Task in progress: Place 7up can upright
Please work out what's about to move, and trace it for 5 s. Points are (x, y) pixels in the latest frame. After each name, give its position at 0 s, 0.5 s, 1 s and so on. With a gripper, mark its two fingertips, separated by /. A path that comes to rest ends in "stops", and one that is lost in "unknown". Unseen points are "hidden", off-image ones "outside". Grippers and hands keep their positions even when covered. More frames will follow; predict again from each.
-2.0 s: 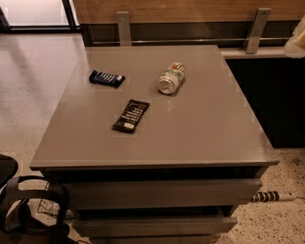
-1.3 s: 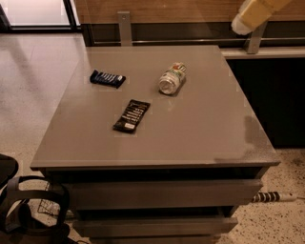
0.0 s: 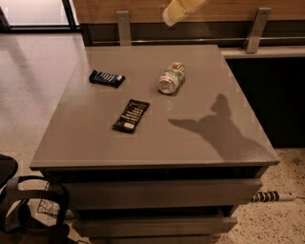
robot gripper with yellow fingers: (166, 21)/(214, 0) (167, 19)/(222, 0) (164, 12)/(222, 0) (160, 8)/(219, 0) (159, 8)/(218, 0) (159, 17)/(225, 8) (154, 23)/(222, 17) (153, 27)/(220, 23) (152, 30)/(218, 28) (149, 34)/(213, 36) (147, 36)/(211, 42)

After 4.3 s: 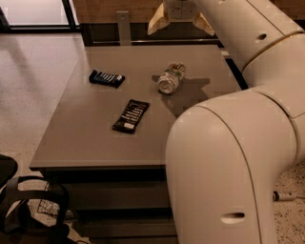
robot gripper with yellow fingers: (149, 33)/(213, 34) (148, 35)/(212, 40) (146, 38)/(209, 45) (145, 43)/(205, 55) (144, 46)/(202, 60) (142, 50)/(200, 64) (140, 54)/(197, 71) (149, 55)/(204, 74) (150, 56)/(203, 78) (151, 60)/(203, 82) (156, 65)/(198, 82)

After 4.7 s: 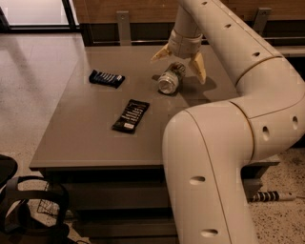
silver and green 7up can: (172, 78) (173, 78) (174, 78) (174, 76) (174, 73) (181, 66) (188, 58) (196, 56) (203, 43) (207, 29) (209, 23)
robot gripper with yellow fingers: (152, 61)/(203, 83) (158, 67)/(195, 82) (165, 72)/(187, 81) (164, 71)/(186, 80) (164, 68)/(186, 77) (171, 59)/(193, 69) (178, 50)/(201, 61) (184, 46)/(209, 58) (190, 32)/(215, 42) (192, 18)/(217, 25) (193, 12)/(214, 16)

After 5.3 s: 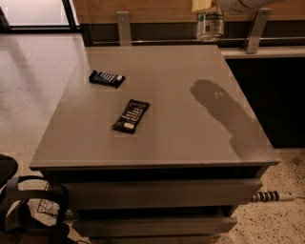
silver and green 7up can: (210, 19) (210, 18) (209, 19) (192, 35) (186, 37) (199, 29) (204, 26) (199, 33) (190, 45) (185, 52) (181, 58)
robot gripper with yellow fingers: (194, 7)/(213, 10) (194, 7)/(212, 8) (193, 8)/(208, 6) (180, 28)/(191, 22) (175, 34)/(182, 26) (189, 29)/(196, 16) (194, 27)/(200, 13) (188, 36)/(195, 21) (180, 48)/(187, 33) (176, 55)/(183, 41) (171, 62)/(178, 48)

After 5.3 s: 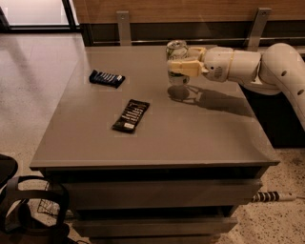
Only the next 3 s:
silver and green 7up can: (178, 63) (180, 66) (183, 68) (185, 71) stops
robot gripper with yellow fingers: (169, 66)/(175, 53) (171, 68)/(178, 55) (174, 71)/(181, 57) (175, 72)/(183, 59) stops

